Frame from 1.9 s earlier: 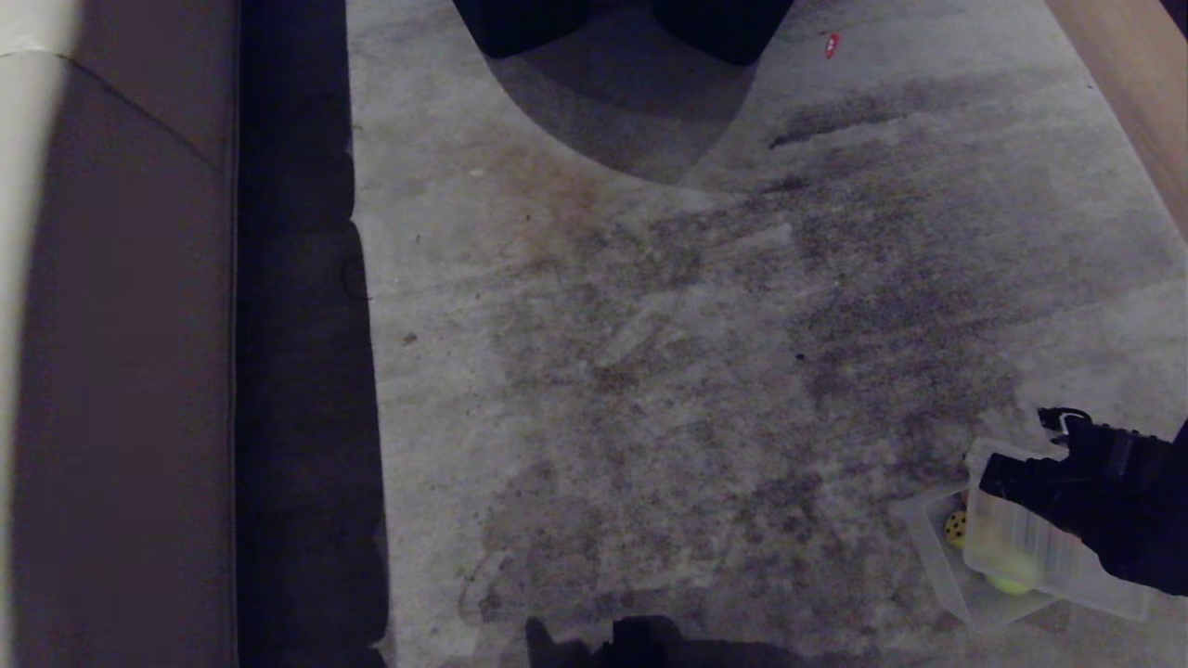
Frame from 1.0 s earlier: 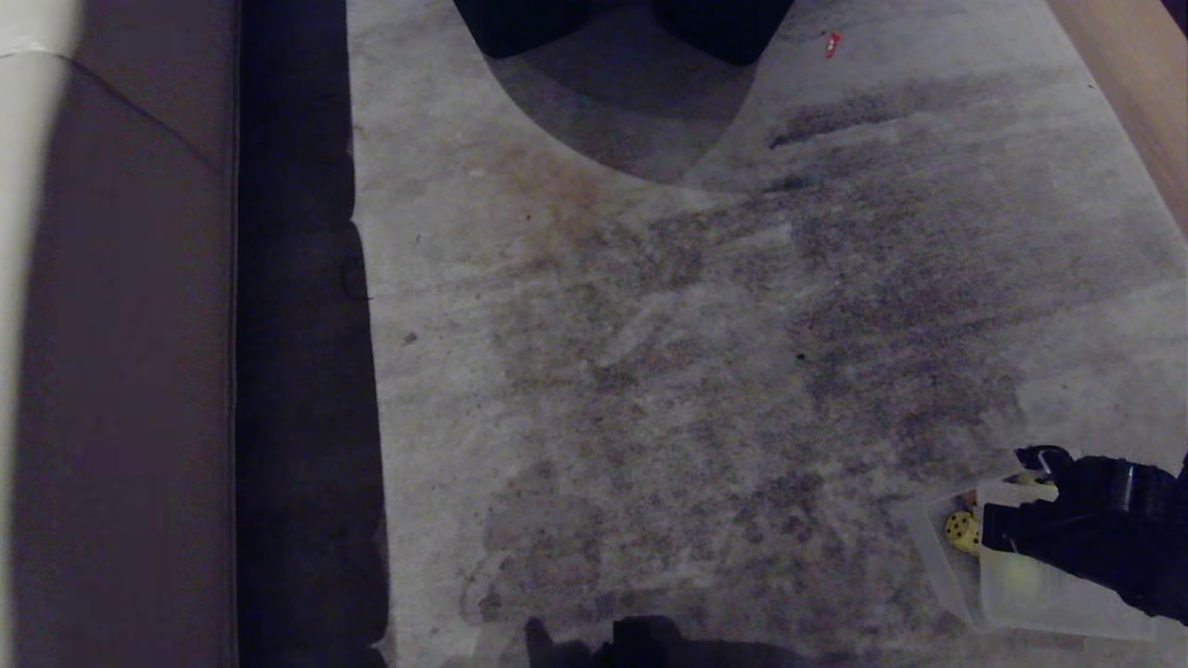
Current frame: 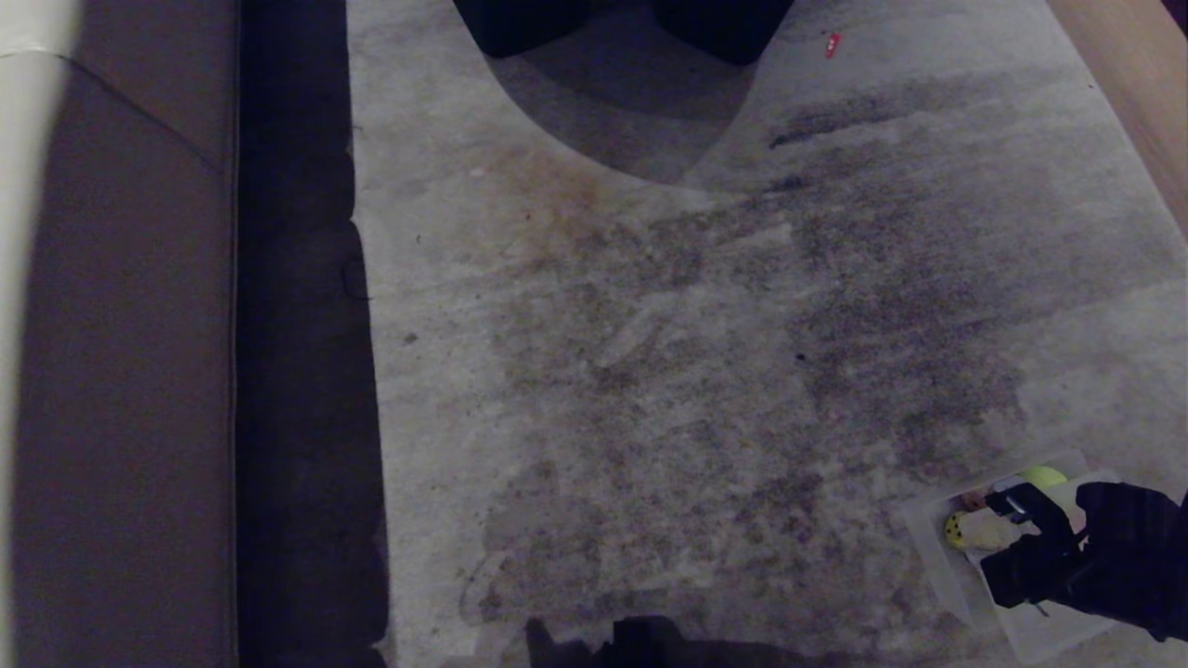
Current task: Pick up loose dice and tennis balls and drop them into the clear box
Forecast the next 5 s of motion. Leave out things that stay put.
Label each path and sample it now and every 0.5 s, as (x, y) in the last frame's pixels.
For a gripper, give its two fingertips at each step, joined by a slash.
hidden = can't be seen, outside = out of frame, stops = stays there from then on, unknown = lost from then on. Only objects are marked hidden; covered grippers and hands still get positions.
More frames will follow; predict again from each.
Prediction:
clear plastic box lid: (1052, 560) (1048, 557) (1043, 554) (1039, 551) (1039, 551) (1039, 551) (1039, 551) (1039, 551) (1040, 550) (1049, 544) (1060, 534)
right gripper: (973, 547)/(971, 501) (975, 546)/(971, 500) (977, 545)/(971, 500) (980, 546)/(986, 498) (1006, 568)/(1049, 508) (1045, 601)/(1082, 541) (1077, 624)/(1112, 562) (1114, 629)/(1151, 563) (1113, 634)/(1151, 567) (1121, 638)/(1163, 573) (1125, 636)/(1176, 577)

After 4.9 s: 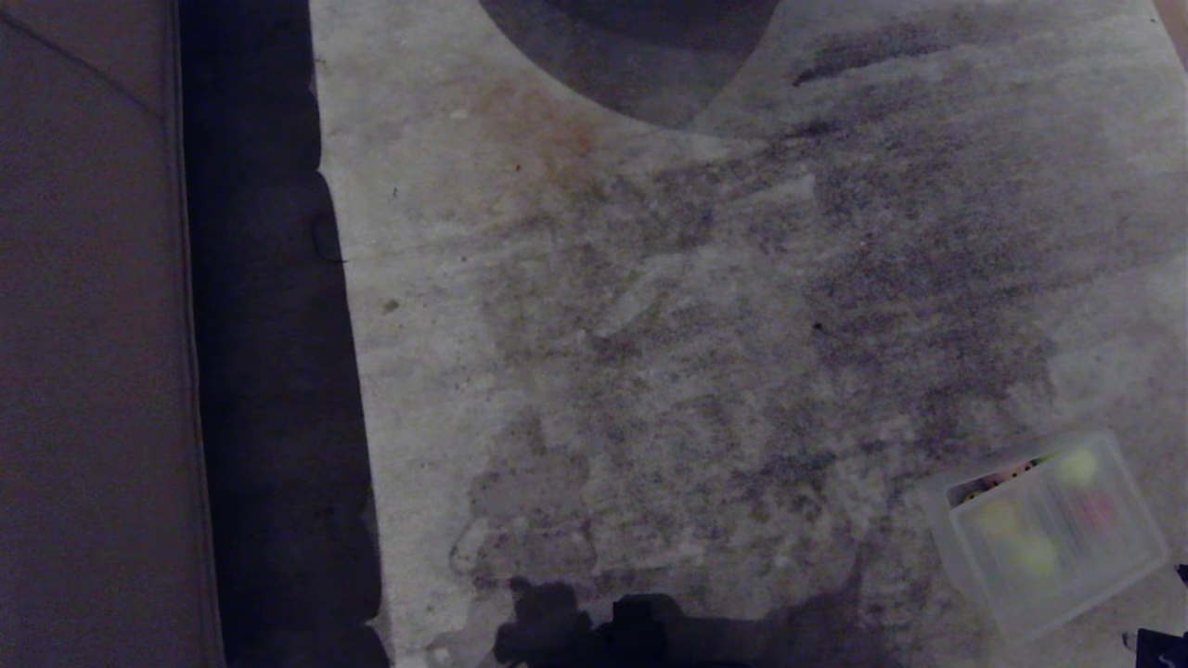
right gripper: (1125, 636)/(1175, 577) (1125, 633)/(1183, 580) (1093, 623)/(1156, 578) (1059, 597)/(1126, 560) (1052, 574)/(1118, 541) (1057, 555)/(1120, 523) (1061, 537)/(1121, 505) (1063, 529)/(1121, 497) (1053, 541)/(1113, 499) (1029, 573)/(1088, 512) (1031, 570)/(1091, 510)

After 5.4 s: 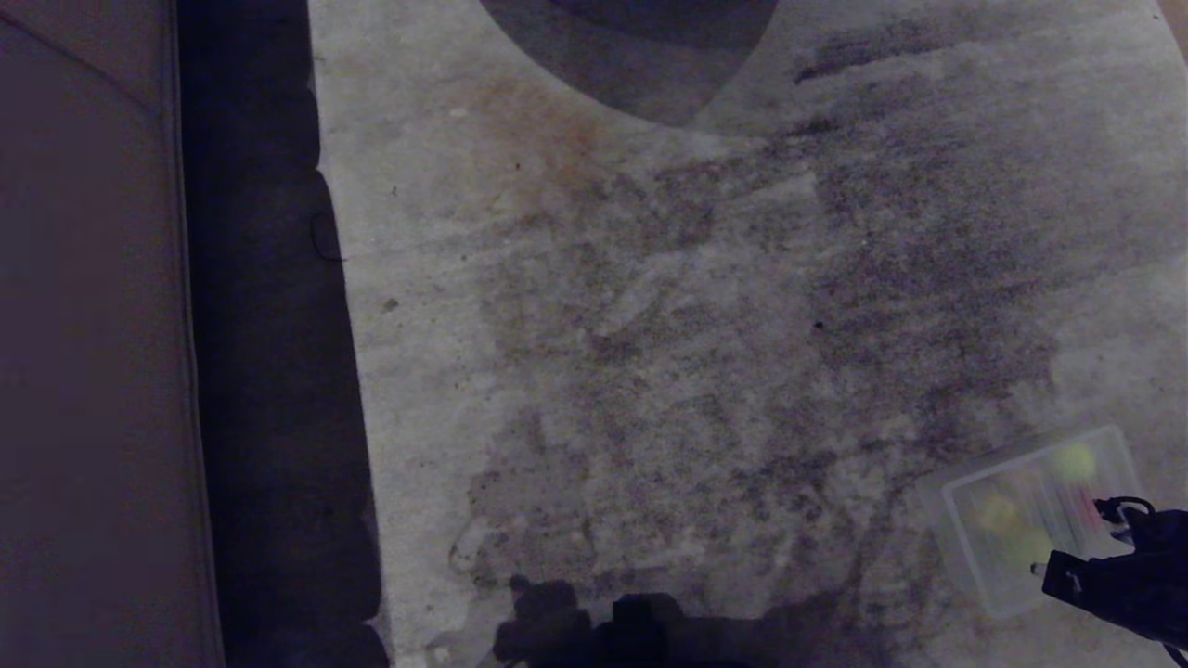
right gripper: (1032, 568)/(1093, 508) (1061, 529)/(1137, 475) (1094, 477)/(1177, 432) (1097, 510)/(1186, 466) outside outside outside outside outside outside outside

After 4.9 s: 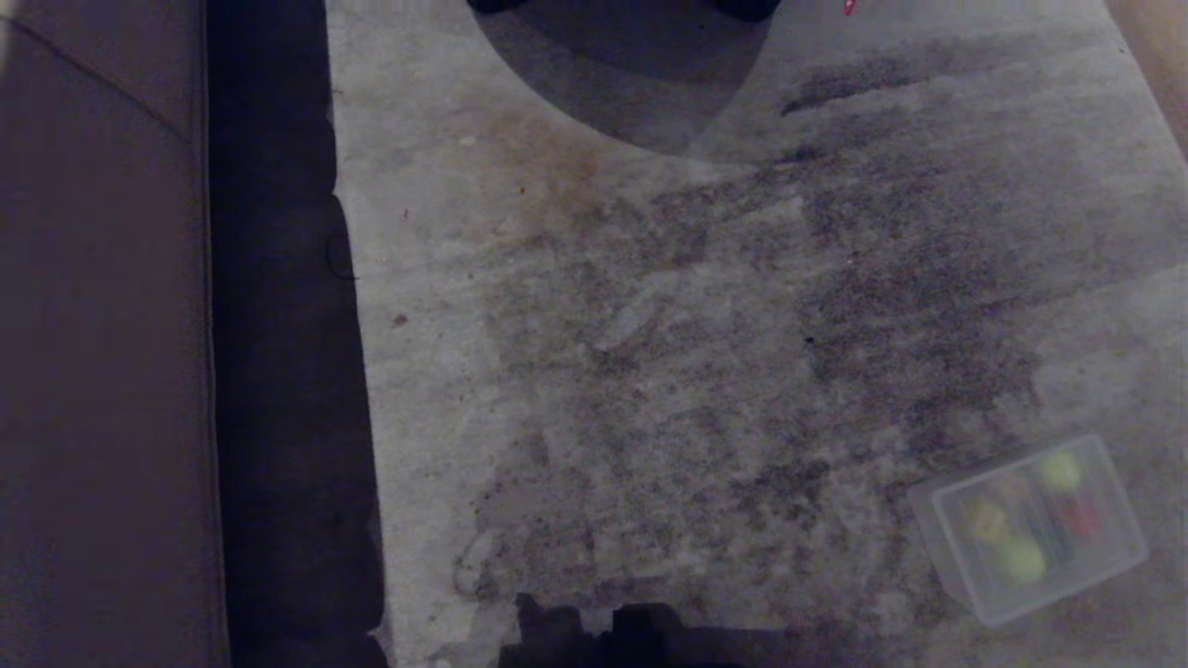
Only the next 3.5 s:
clear plastic box lid: (1039, 527) (1024, 543) (1012, 559) (1000, 576) (989, 594) (982, 618) (976, 641) (971, 659)

